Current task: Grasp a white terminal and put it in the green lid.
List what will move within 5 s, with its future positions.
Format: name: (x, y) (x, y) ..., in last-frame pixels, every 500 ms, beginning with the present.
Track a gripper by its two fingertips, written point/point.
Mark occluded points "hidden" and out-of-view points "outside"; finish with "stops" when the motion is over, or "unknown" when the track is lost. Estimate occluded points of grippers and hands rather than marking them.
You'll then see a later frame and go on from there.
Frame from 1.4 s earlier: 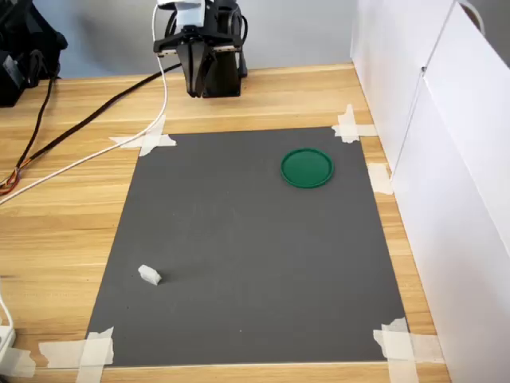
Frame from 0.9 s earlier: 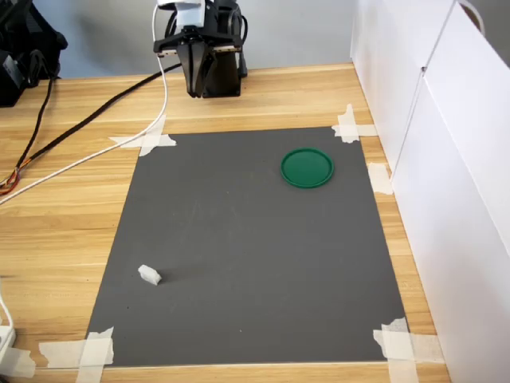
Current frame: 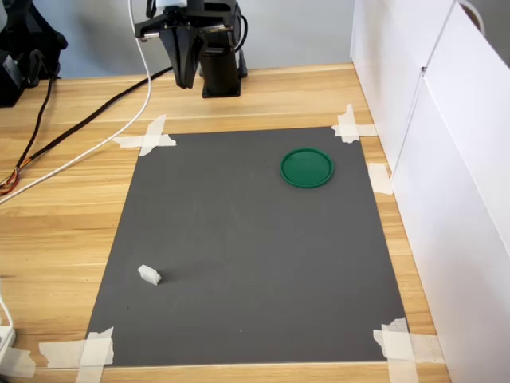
gripper: (187, 88)/(187, 88) (155, 134)/(155, 134) (118, 184)/(118, 184) (54, 223)/(54, 223) (106, 223)/(102, 225) (153, 213)/(101, 241) (158, 221)/(107, 252) (161, 236)/(115, 269) (161, 245)/(117, 279) (170, 253)/(130, 289) (165, 258)/(128, 291)

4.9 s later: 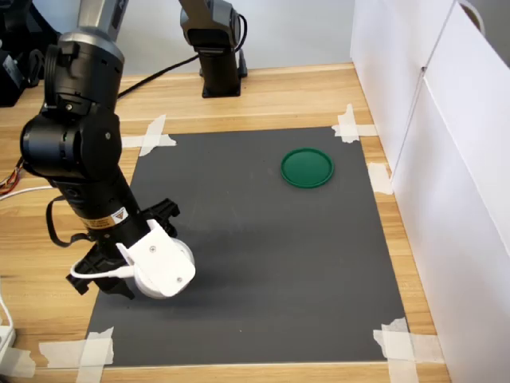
white terminal: hidden hidden (194, 219) (292, 137) (303, 138) (312, 149) (306, 155) (301, 161) (297, 162) stops
gripper: (167, 257)/(127, 293) (152, 269)/(146, 274) (190, 216)/(184, 222) (287, 137)/(284, 142) (298, 138)/(297, 143) (308, 150)/(307, 154) (309, 154)/(307, 159) (298, 158)/(296, 166) (316, 137)/(307, 159) (311, 54)/(301, 57) outside

